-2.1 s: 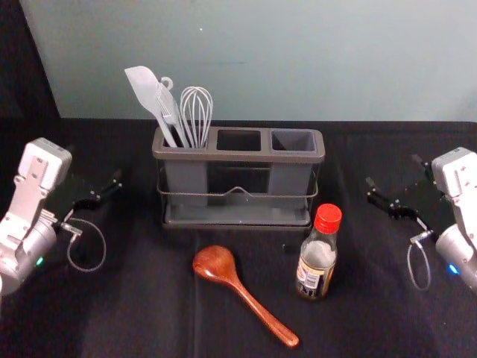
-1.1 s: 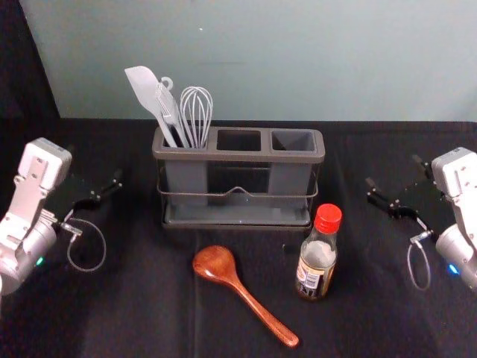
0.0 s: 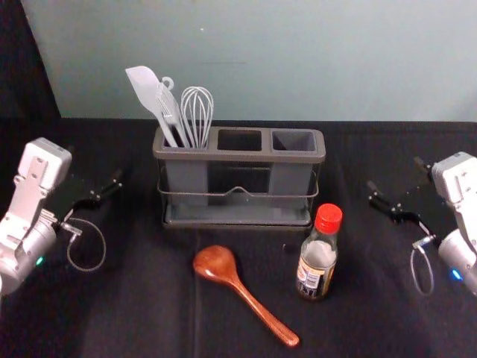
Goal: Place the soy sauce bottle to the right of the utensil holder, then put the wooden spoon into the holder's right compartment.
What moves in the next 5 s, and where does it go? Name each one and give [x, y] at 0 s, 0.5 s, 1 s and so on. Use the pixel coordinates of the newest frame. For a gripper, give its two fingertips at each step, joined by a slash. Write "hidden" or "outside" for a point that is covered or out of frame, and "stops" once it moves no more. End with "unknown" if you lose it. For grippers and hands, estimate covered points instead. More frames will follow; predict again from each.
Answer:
soy sauce bottle with red cap: [318, 254] [318, 254] [318, 254] [318, 254] [318, 254] [318, 254] [318, 254] [346, 247] [365, 233] [369, 208] [361, 189]
robot's right gripper: [375, 187]/[418, 163] [389, 227]/[436, 199] [388, 259]/[436, 228] [344, 268]/[388, 235] [312, 234]/[356, 204] [301, 226]/[343, 198] [306, 219]/[330, 204] [324, 216]/[342, 204] [367, 195]/[385, 185] [366, 167]/[384, 158] [363, 150]/[380, 143]

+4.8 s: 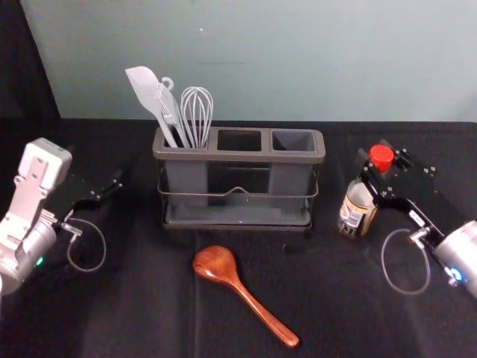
soy sauce bottle with red cap: [364, 194] [357, 183] [351, 177] [347, 176] [344, 176] [341, 178] stops
robot's right gripper: [364, 155]/[381, 147] [357, 146]/[373, 138] [352, 139]/[368, 131] [349, 137]/[364, 130] [348, 136]/[363, 130] [343, 136]/[373, 125] [349, 133]/[390, 115] [330, 168]/[374, 143] [273, 218]/[316, 190] [231, 255]/[270, 223] [232, 254]/[272, 222]

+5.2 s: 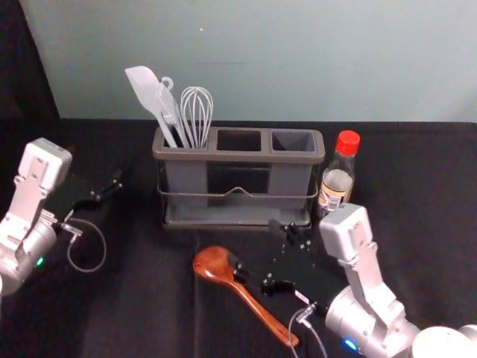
robot's right gripper: [233, 258]/[272, 225] [227, 277]/[266, 245] [210, 268]/[249, 239] [196, 265]/[234, 237] [189, 267]/[227, 240] [188, 266]/[226, 240] [189, 268]/[228, 242] [191, 268]/[229, 242] [191, 270]/[229, 244] [194, 267]/[226, 245] [195, 271]/[227, 248]

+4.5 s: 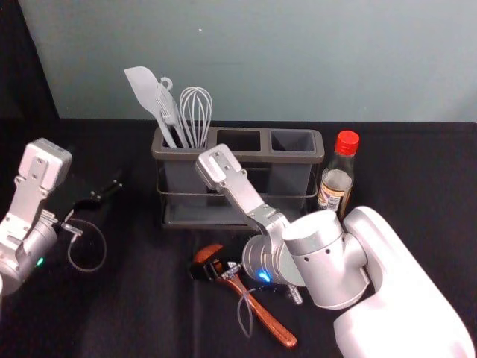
wooden spoon: [239, 289] [246, 293] [256, 293] [275, 271] [284, 232] [294, 216] [305, 200] [305, 200] [305, 169] [309, 87] [304, 65]
robot's right gripper: [194, 267]/[226, 245] [195, 271]/[227, 248] [210, 269]/[243, 245] [238, 241]/[273, 218] [259, 206]/[297, 181] [278, 181]/[318, 155] [281, 178]/[321, 153] [281, 179]/[321, 153] [280, 147]/[323, 122] [285, 60]/[333, 34] [280, 31]/[327, 8]

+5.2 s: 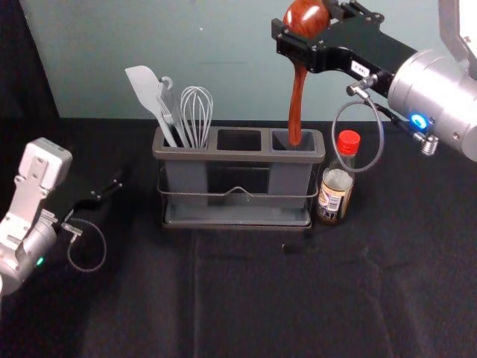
wooden spoon: [302, 60] [301, 71] [299, 104] [296, 132] [292, 142] [288, 152] stops
robot's right gripper: [281, 30]/[326, 7] [281, 42]/[325, 19] [279, 78]/[320, 58] [279, 107]/[319, 88] [277, 116]/[321, 95] [283, 106]/[332, 84] [318, 77]/[372, 54] [375, 71]/[433, 52] [415, 74]/[475, 60] [414, 123]/[466, 112] [390, 163]/[436, 154]

